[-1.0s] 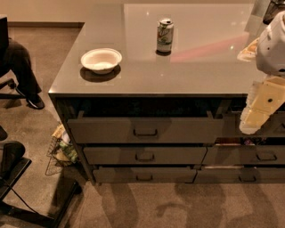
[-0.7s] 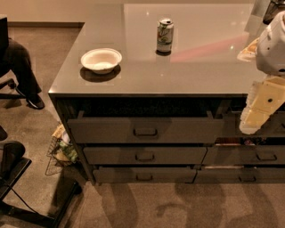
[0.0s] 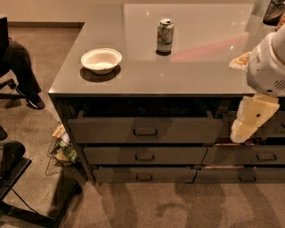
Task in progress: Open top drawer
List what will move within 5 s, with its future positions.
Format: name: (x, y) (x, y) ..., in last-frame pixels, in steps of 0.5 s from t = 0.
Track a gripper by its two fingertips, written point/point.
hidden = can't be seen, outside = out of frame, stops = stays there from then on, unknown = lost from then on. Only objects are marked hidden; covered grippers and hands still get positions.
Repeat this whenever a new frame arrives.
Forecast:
gray drawer with metal handle: (145, 126) (145, 126) (145, 126) (145, 126) (145, 126) (145, 126) (145, 126) (145, 127) (145, 129) (146, 136) (146, 141)
robot gripper with yellow fingers: (231, 65)/(237, 139) (221, 69)/(226, 143) (211, 81)/(213, 149) (201, 95)/(200, 154) (198, 102)/(196, 154) (192, 107)/(191, 155) (184, 111)/(185, 156) (181, 115)/(183, 156) (182, 120)/(182, 152) (188, 129)/(187, 149) (191, 135)/(190, 151)

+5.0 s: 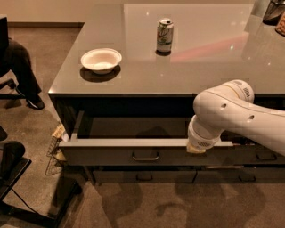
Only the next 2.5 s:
robot gripper with yellow fingers: (191, 135)/(190, 151) (190, 134)/(189, 151) (190, 133)/(190, 149) (190, 132)/(190, 147) (189, 131)/(189, 144) (188, 130)/(187, 140)

